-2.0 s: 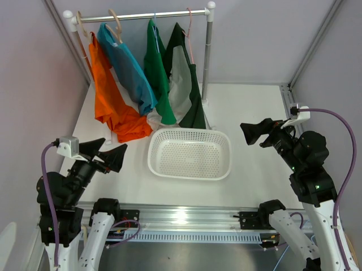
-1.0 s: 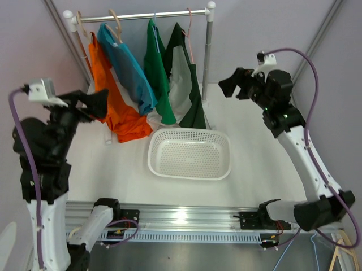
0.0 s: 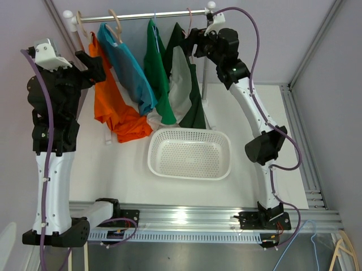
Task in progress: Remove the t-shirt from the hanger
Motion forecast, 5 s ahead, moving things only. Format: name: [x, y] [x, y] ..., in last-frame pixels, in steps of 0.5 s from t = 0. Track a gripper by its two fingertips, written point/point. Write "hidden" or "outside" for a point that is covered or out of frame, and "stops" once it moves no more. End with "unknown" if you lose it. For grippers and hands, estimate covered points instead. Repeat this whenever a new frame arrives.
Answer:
dark green and white t-shirt: [182, 88] [182, 88] [180, 88] [182, 88] [183, 87] [186, 82] [191, 99] [185, 113] [197, 115] [198, 113] [201, 118]
pink wire hanger: [188, 48] [188, 48] [186, 48] [187, 47] [190, 46] [194, 40] [199, 52] [209, 63] [219, 63] [226, 59] [230, 53]
robot's left gripper: [75, 63]/[100, 57] [72, 64]/[98, 59] [73, 64]/[99, 59] [75, 65]/[101, 60] [76, 65]/[102, 60] [80, 65]/[105, 61] [91, 65]/[116, 64] [128, 86]/[148, 108] [181, 119]/[191, 144] [187, 117]/[188, 118] [183, 141]/[183, 141]
robot's right gripper: [179, 43]/[194, 40] [176, 39]/[189, 36] [177, 35]/[184, 33] [187, 32]/[187, 31] [190, 29]/[190, 29] [192, 22]/[192, 22] [200, 32]/[201, 32] [226, 41]/[226, 41] [232, 38]/[232, 38] [233, 36]/[233, 37] [253, 24]/[253, 24]

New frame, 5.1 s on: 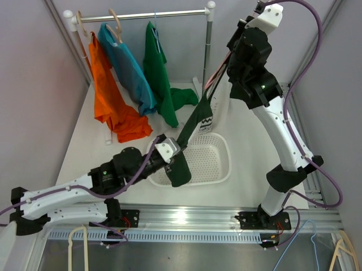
dark green and white t-shirt: [203, 120] [194, 116] [187, 95] [181, 103] [179, 146] [180, 133] [185, 136] [184, 154] stops
pink wire hanger: [231, 52] [230, 80] [232, 88] [234, 88] [235, 76] [230, 71] [227, 70] [219, 62] [207, 50] [200, 45] [196, 50]
robot's left gripper: [187, 147]/[187, 147] [193, 100]/[193, 100] [194, 61]/[194, 61] [171, 33]/[171, 33] [189, 96]/[189, 96] [174, 54]/[174, 54] [189, 120]/[189, 120] [186, 165]/[186, 165] [192, 166]/[202, 170] [187, 152]/[201, 161] [153, 123]/[171, 132]
robot's right gripper: [247, 27]/[247, 28] [245, 54]/[245, 54] [244, 60]/[244, 60] [240, 63]/[241, 63] [236, 47]/[236, 47] [230, 42]/[230, 42] [225, 42]/[226, 42] [213, 33]/[214, 33] [197, 25]/[197, 25] [194, 21]/[194, 21] [189, 29]/[195, 27]

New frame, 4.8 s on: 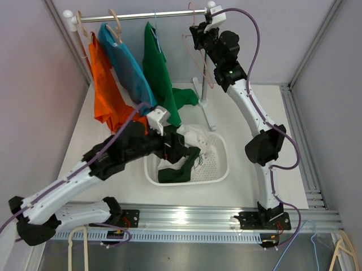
orange t-shirt: [115, 103] [115, 103] [115, 103] [115, 103] [115, 103] [115, 103] [117, 103] [118, 101] [116, 95] [117, 104] [115, 119]
robot's left gripper: [172, 139]/[188, 149] [101, 96]/[125, 97] [84, 72]/[108, 68] [85, 50]/[105, 46] [87, 50]/[105, 46] [86, 41]/[101, 37] [93, 37]/[94, 37] [94, 34]/[94, 34] [88, 30]/[88, 30] [95, 46]/[95, 46] [79, 58]/[79, 58]
robot's right gripper: [192, 27]/[192, 27] [189, 34]/[199, 31] [204, 37]/[223, 32] [230, 49]/[252, 44] [225, 58]/[246, 53] [227, 61]/[249, 56] [233, 64]/[255, 57] [231, 66]/[253, 60] [229, 69]/[250, 62] [191, 94]/[207, 82] [150, 143]/[157, 123]

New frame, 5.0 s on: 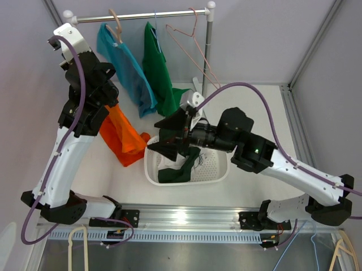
orange t-shirt: [115, 120] [116, 121] [119, 119] [118, 117] [118, 117] [118, 119] [118, 117] [131, 113] [136, 116] [131, 112] [125, 106]
beige plastic hanger: hidden hidden hidden hidden hidden hidden hidden hidden [96, 54] [96, 62] [97, 78]
robot's left gripper: [79, 58]/[79, 58] [85, 59]/[85, 59] [91, 56]/[91, 56] [90, 49]/[90, 49] [88, 48]/[88, 48] [83, 50]/[83, 50] [87, 50]/[87, 50] [86, 39]/[86, 39] [85, 34]/[85, 34] [76, 26]/[76, 26] [88, 45]/[88, 45]
robot's right gripper: [148, 145]/[155, 124] [128, 135]/[135, 120] [141, 118]/[142, 117] [143, 135]/[149, 126] [139, 138]/[148, 124] [137, 127]/[145, 117] [142, 122]/[142, 122] [179, 133]/[179, 133] [195, 157]/[195, 157] [184, 172]/[184, 172] [160, 128]/[160, 127]

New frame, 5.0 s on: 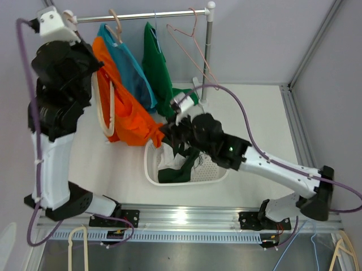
orange t-shirt: [124, 106] [120, 113] [119, 117] [118, 120] [118, 118] [134, 115] [150, 94] [159, 92] [179, 148] [178, 161] [179, 161]
beige plastic hanger: [97, 79] [80, 121] [78, 122] [76, 123] [74, 126] [74, 140] [74, 147] [88, 110] [81, 76] [89, 65] [92, 62]
robot's left gripper: [88, 45]/[88, 45] [86, 82]/[86, 82] [87, 84]/[87, 84] [84, 82]/[84, 82] [81, 85]/[81, 85] [76, 99]/[76, 99] [70, 114]/[70, 114] [83, 77]/[83, 77] [68, 44]/[68, 44] [82, 35]/[82, 35] [83, 31]/[83, 31]
robot's right gripper: [159, 127]/[159, 127] [123, 106]/[129, 100] [121, 133]/[129, 117] [119, 142]/[128, 122] [113, 127]/[116, 124] [132, 105]/[132, 104] [141, 66]/[141, 66] [166, 49]/[166, 49] [175, 117]/[176, 117] [177, 151]/[177, 151] [175, 152]/[185, 148]

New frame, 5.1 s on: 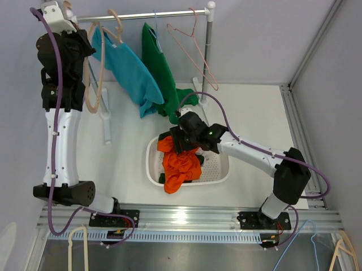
beige plastic hanger: [92, 61] [96, 55] [98, 49] [101, 47] [102, 51] stops
robot's left gripper: [84, 31]/[84, 31] [89, 24]/[89, 24] [85, 17]/[85, 17] [92, 22]/[92, 22] [96, 30]/[96, 30] [83, 23]/[89, 21] [89, 15]/[101, 13] [98, 38]/[114, 33] [86, 65]/[102, 59] [88, 68]/[104, 62] [88, 68]/[105, 63]
robot's right gripper: [175, 148]/[188, 144] [189, 130]/[208, 125] [202, 133]/[220, 128] [208, 133]/[226, 128] [206, 135]/[223, 130] [205, 138]/[223, 132] [202, 124]/[221, 118] [161, 64]/[179, 56] [148, 50]/[163, 43] [158, 37]/[163, 35] [153, 40]/[160, 36]

